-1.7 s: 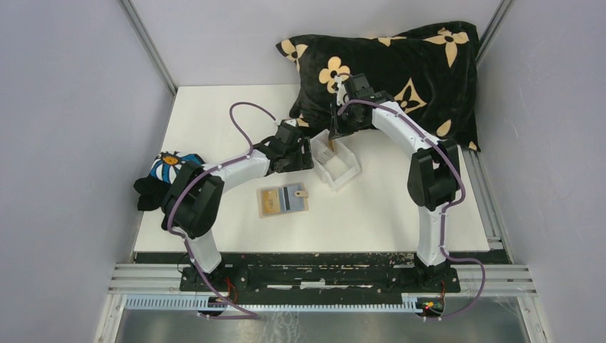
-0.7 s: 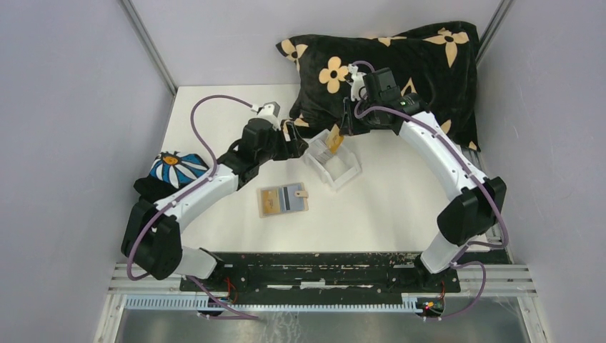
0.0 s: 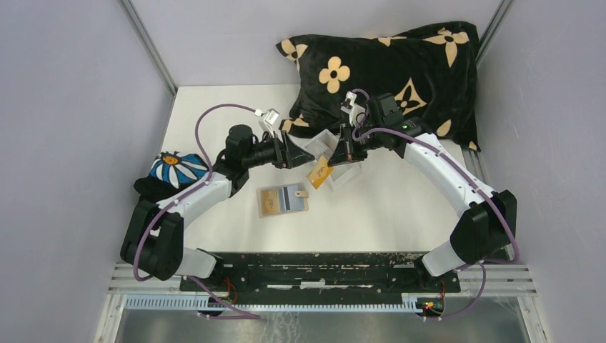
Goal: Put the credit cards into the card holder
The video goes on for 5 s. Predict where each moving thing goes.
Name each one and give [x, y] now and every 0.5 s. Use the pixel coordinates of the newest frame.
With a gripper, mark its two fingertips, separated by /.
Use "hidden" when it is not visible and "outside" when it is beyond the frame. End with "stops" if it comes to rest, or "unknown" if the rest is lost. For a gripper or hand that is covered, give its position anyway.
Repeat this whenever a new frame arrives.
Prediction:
gold credit card: [320, 172] [316, 171] [312, 170] [303, 170] [292, 170] [283, 169] [282, 168] [281, 167] [280, 174] [285, 191] [297, 197]
robot's left gripper: [304, 156]/[314, 157] [310, 169]/[315, 170] [310, 169]/[310, 169] [303, 172]/[303, 172] [286, 169]/[286, 169] [283, 169]/[283, 169] [283, 168]/[283, 168] [282, 167]/[282, 166] [273, 176]/[276, 167] [267, 191]/[268, 190] [269, 201]/[269, 201]
robot's right gripper: [328, 163]/[328, 163] [323, 160]/[323, 160] [320, 159]/[320, 159] [316, 157]/[324, 159] [296, 175]/[304, 176] [292, 172]/[299, 174] [286, 170]/[291, 172] [284, 168]/[284, 168] [284, 175]/[284, 175] [287, 190]/[287, 190] [299, 195]/[299, 195]

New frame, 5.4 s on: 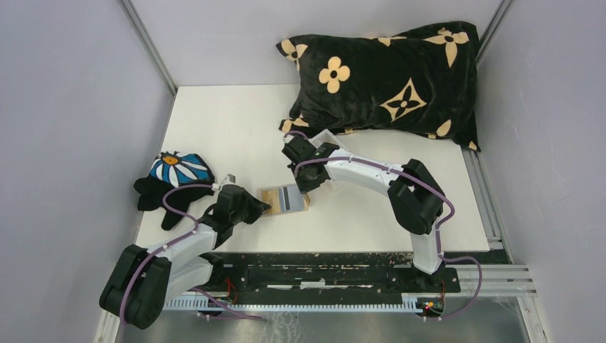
gold credit card: [304, 196] [305, 194] [305, 193] [304, 191] [304, 190] [304, 190] [304, 190] [303, 190] [302, 189] [299, 187] [287, 185]
robot's right gripper: [305, 191]/[305, 191] [304, 188]/[304, 188] [305, 188]/[305, 188] [305, 186]/[305, 186] [305, 185]/[305, 185] [306, 186]/[306, 186] [305, 187]/[305, 187] [302, 187]/[302, 187] [304, 190]/[304, 190] [301, 187]/[301, 187] [288, 184]/[288, 184]

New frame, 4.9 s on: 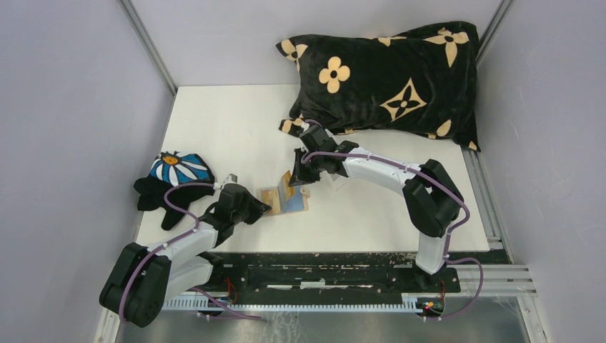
gold credit card: [288, 185] [282, 189] [284, 192] [286, 195] stops
robot's left gripper: [269, 207]/[269, 207] [266, 210]/[266, 210] [259, 213]/[259, 213] [257, 213]/[257, 213] [257, 212]/[257, 212] [258, 211]/[258, 211] [261, 210]/[261, 210] [262, 210]/[262, 210] stops
robot's right gripper: [290, 184]/[290, 184] [284, 189]/[284, 189] [286, 192]/[286, 192] [288, 194]/[288, 194] [291, 195]/[291, 195] [292, 195]/[292, 195] [291, 194]/[291, 194] [290, 195]/[290, 195] [289, 195]/[289, 195] [287, 199]/[292, 199] [284, 202]/[295, 200]

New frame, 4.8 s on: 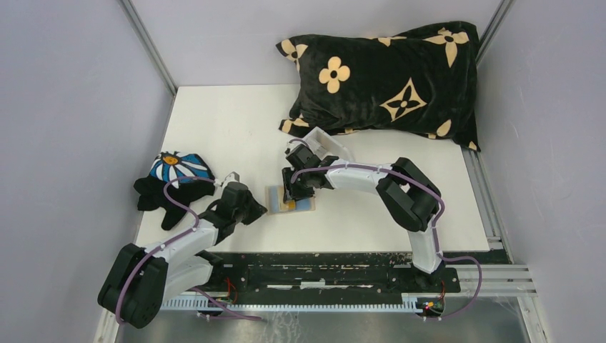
robot's left gripper: [265, 209]/[265, 209] [269, 209]/[269, 209] [270, 209]/[270, 209] [268, 211]/[268, 211] [265, 208]/[265, 208] [268, 181]/[268, 181] [288, 165]/[288, 165] [298, 160]/[298, 160] [302, 153]/[302, 153] stops
robot's right gripper: [285, 201]/[294, 200] [282, 202]/[294, 199] [280, 203]/[292, 200] [276, 208]/[290, 202] [278, 202]/[294, 195] [293, 154]/[308, 149] [315, 129]/[330, 126] [309, 135]/[321, 133] [311, 140]/[323, 139] [315, 136]/[320, 136] [318, 135]/[320, 135]

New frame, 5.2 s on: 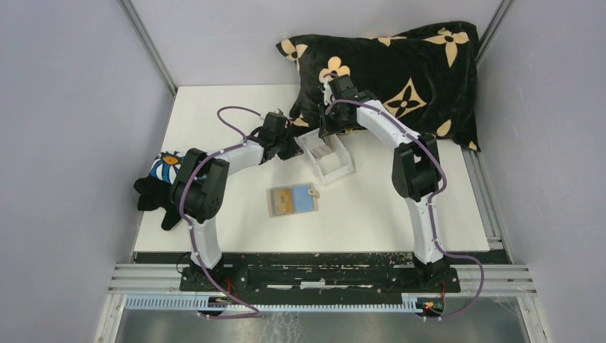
gold card with black stripe: [328, 142] [330, 134] [330, 136] [321, 161] [311, 178] [304, 183] [292, 190] [281, 195] [276, 197] stops
robot's left gripper: [303, 152]/[303, 152] [303, 151]/[303, 151] [292, 143]/[301, 138] [292, 156]/[302, 154] [305, 172]/[310, 173] [310, 177]/[310, 177] [298, 183]/[298, 183] [277, 190]/[277, 190] [268, 198]/[268, 198] [270, 195]/[270, 195] [275, 196]/[275, 196]
robot's right gripper: [320, 135]/[321, 135] [330, 128]/[330, 128] [333, 118]/[333, 118] [323, 158]/[323, 158] [315, 168]/[315, 168] [314, 169]/[314, 169] [315, 168]/[321, 168] [299, 138]/[309, 136] [290, 101]/[304, 103] stops

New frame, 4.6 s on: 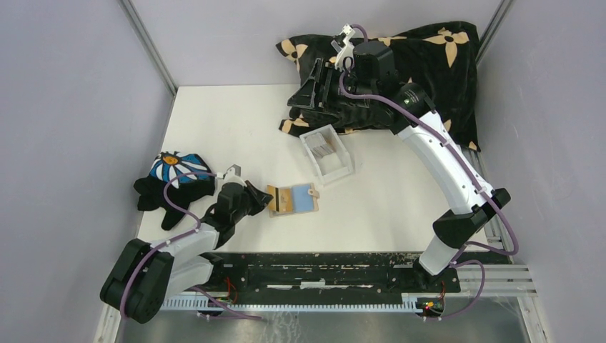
gold card with black stripe: [273, 198] [276, 197] [278, 194] [280, 195] [283, 197] [285, 199] [287, 199] [290, 197] stops
robot's left gripper: [271, 196]/[271, 196] [276, 196]/[276, 196] [277, 191]/[277, 191] [278, 188]/[278, 188] [281, 194]/[281, 194] [286, 196]/[286, 196] [287, 196]/[287, 196] stops
robot's right gripper: [289, 102]/[302, 105] [294, 100]/[307, 104] [311, 140]/[314, 140] [306, 172]/[306, 172] [305, 188]/[305, 188] [310, 191]/[310, 191] stops

